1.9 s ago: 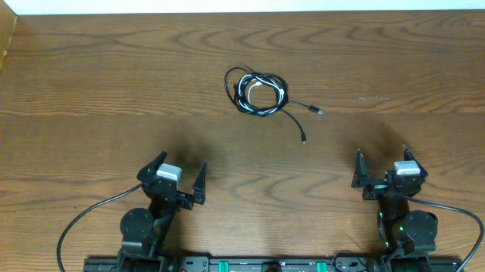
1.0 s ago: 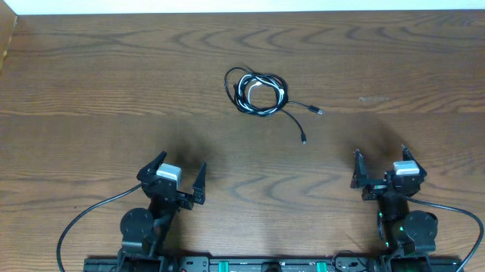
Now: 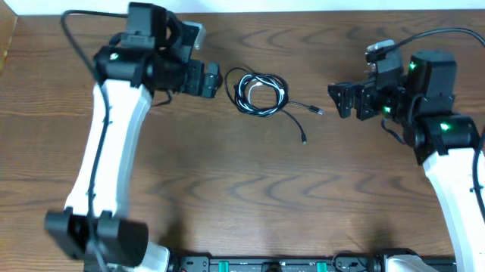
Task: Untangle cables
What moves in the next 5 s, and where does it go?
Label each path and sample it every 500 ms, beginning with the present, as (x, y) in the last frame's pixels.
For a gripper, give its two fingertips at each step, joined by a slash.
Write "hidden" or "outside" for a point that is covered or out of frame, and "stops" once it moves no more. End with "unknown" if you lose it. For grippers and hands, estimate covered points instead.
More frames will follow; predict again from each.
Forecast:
long black cable: (259, 95) (256, 95) (239, 95) (227, 92) (231, 81) (245, 78) (265, 79) (314, 106) (290, 115) (283, 115) (287, 109)
short black cable: (268, 98) (264, 100) (245, 112) (231, 118) (237, 106) (262, 102) (299, 104) (341, 113) (320, 123) (310, 125) (308, 121)
white cable: (261, 94) (257, 96) (234, 109) (218, 115) (226, 97) (249, 94) (283, 101) (332, 105) (314, 105) (307, 104) (308, 102)
robot's left gripper: (185, 71)/(221, 80) (218, 68)/(237, 77) (230, 73)/(230, 73) (232, 12)/(233, 12) (232, 8)/(233, 7) outside (177, 6)/(178, 6) (101, 12)/(102, 11) (177, 62)/(178, 62) (268, 103)/(283, 97) (295, 98)/(296, 97)
robot's right gripper: (328, 88)/(364, 77) (298, 101)/(323, 90) (307, 93)/(330, 88) (281, 79)/(297, 75) (244, 81)/(258, 81) (265, 92)/(265, 92) (288, 104)/(288, 104) (359, 121)/(359, 121) (306, 96)/(324, 100) (334, 99)/(354, 107) (328, 104)/(348, 111)

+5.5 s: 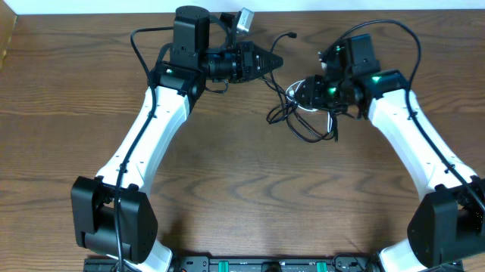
long black cable: (292, 102) (279, 90) (283, 86) (286, 90) (276, 97) (263, 105) (250, 113) (257, 96) (264, 79) (268, 97) (271, 102)
short black cable: (305, 117) (295, 99) (319, 96) (333, 112) (324, 127) (314, 137) (303, 147) (302, 128) (301, 110) (294, 121) (291, 126)
white cable: (309, 100) (297, 77) (311, 87) (318, 109) (310, 117) (303, 121) (296, 125) (297, 126) (298, 127) (293, 136) (291, 139)
robot's left gripper: (281, 60)/(282, 60) (269, 58)/(269, 58) (205, 100)/(206, 100) (147, 70)/(148, 69) outside outside outside outside (156, 24)/(157, 23) (177, 44)/(179, 44) (215, 61)/(222, 60)
robot's right gripper: (296, 96)/(310, 99) (278, 97)/(280, 98) (330, 54)/(330, 54) (358, 98)/(358, 98) (318, 101)/(350, 98) (275, 122)/(298, 106) (269, 144)/(281, 131) (281, 101)/(281, 101) (315, 5)/(315, 5) (309, 25)/(309, 25) (281, 43)/(281, 43)

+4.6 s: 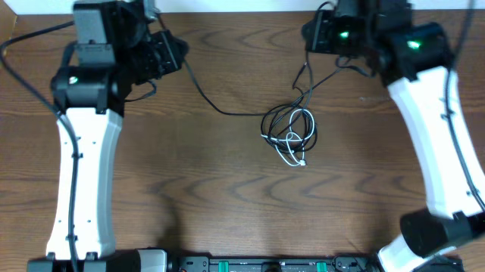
long black cable: (269, 102) (271, 102) (281, 125) (283, 144) (277, 135) (261, 113) (250, 98) (247, 98) (242, 94) (235, 76) (244, 77)
short black cable: (293, 125) (291, 127) (289, 129) (289, 130) (281, 124) (259, 110) (249, 117) (249, 117) (249, 117) (282, 113) (343, 116)
white cable: (291, 138) (291, 139) (289, 142) (289, 144) (277, 135) (249, 113) (227, 104) (227, 110) (226, 109) (265, 97) (346, 135)
robot's left gripper: (187, 46)/(189, 46) (217, 70)/(225, 68) (213, 74)/(236, 81) (263, 101)/(283, 122) (279, 117)/(280, 117) (252, 18)/(254, 18) outside outside outside outside (155, 9)/(156, 8)
robot's right gripper: (299, 33)/(299, 33) (278, 48)/(278, 48) (281, 55)/(281, 55) (284, 50)/(284, 50) (283, 50)/(283, 50) (278, 54)/(296, 59) (255, 69)/(271, 69) (220, 93)/(229, 77) (212, 79)/(212, 79) (316, 1)/(316, 1) (354, 14)/(354, 14)

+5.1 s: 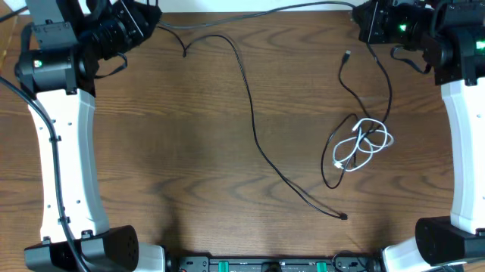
long black cable: (246, 77) (247, 85) (256, 107) (255, 125) (254, 132) (254, 132) (245, 129) (223, 122) (219, 122) (222, 126) (225, 128)
short black cable: (355, 117) (350, 110) (331, 128) (327, 125) (330, 121) (330, 121) (317, 118) (284, 111) (276, 110) stops
white cable: (362, 143) (346, 129) (344, 138) (347, 140) (353, 139) (353, 139) (336, 125) (293, 91) (286, 85) stops
robot's left gripper: (157, 14)/(158, 14) (176, 46)/(177, 46) (189, 67)/(190, 67) (191, 69)/(215, 71) (280, 90)/(297, 106) (290, 87)/(300, 103) (286, 97)/(287, 97) (179, 38)/(181, 38) (178, 59)/(180, 59) (201, 100)/(202, 100) (158, 55)/(193, 47)
robot's right gripper: (357, 12)/(357, 12) (374, 3)/(374, 3) (261, 58)/(261, 58) (283, 58)/(317, 59) (353, 54)/(390, 61) (350, 55)/(388, 61) (336, 56)/(373, 59) (323, 75)/(356, 79) (289, 80)/(318, 80) (276, 70)/(306, 71) (235, 79)/(264, 76)

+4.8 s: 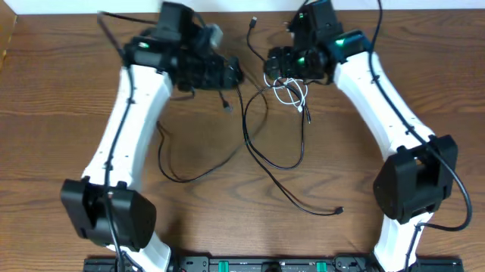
long black cable: (225, 128) (225, 128) (268, 123) (311, 117) (424, 112) (453, 107) (430, 115) (427, 116) (427, 116) hidden hidden
robot's left gripper: (210, 80)/(244, 80) (148, 58)/(183, 49) (148, 58)/(183, 49) (146, 58)/(182, 49) (144, 58)/(181, 49) (141, 55)/(179, 46) stops
robot's right gripper: (264, 70)/(294, 70) (231, 73)/(257, 66) (231, 84)/(232, 84) (327, 35)/(327, 35) outside outside outside (392, 98)/(422, 109) (386, 129)/(388, 130) outside outside

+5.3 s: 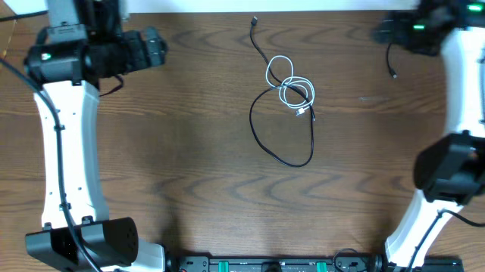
short black cable: (280, 108) (280, 108) (281, 94) (282, 83) (282, 84) (283, 85) (283, 87) (290, 90) (294, 92) stops
white cable: (292, 86) (292, 86) (285, 71) (280, 59) (279, 60) (280, 65) (280, 69) (300, 73) (313, 75) stops
robot's left gripper: (128, 54)/(165, 46) (118, 64)/(156, 53) (119, 64)/(157, 54) (220, 76)/(243, 78) (242, 68)/(249, 47) (267, 68)/(270, 53) (271, 80)/(274, 73) (259, 61)/(259, 60) (242, 54)/(243, 54) (282, 76)/(289, 77) (297, 80)/(298, 72)
robot's right gripper: (365, 33)/(395, 41) (301, 87)/(311, 89) (288, 35)/(288, 35) (289, 43)/(289, 43) (286, 47)/(286, 47) (286, 47)/(286, 47) (287, 49)/(287, 49) (301, 62)/(301, 62) (336, 59)/(336, 59) (334, 60)/(334, 60) (330, 61)/(330, 61)

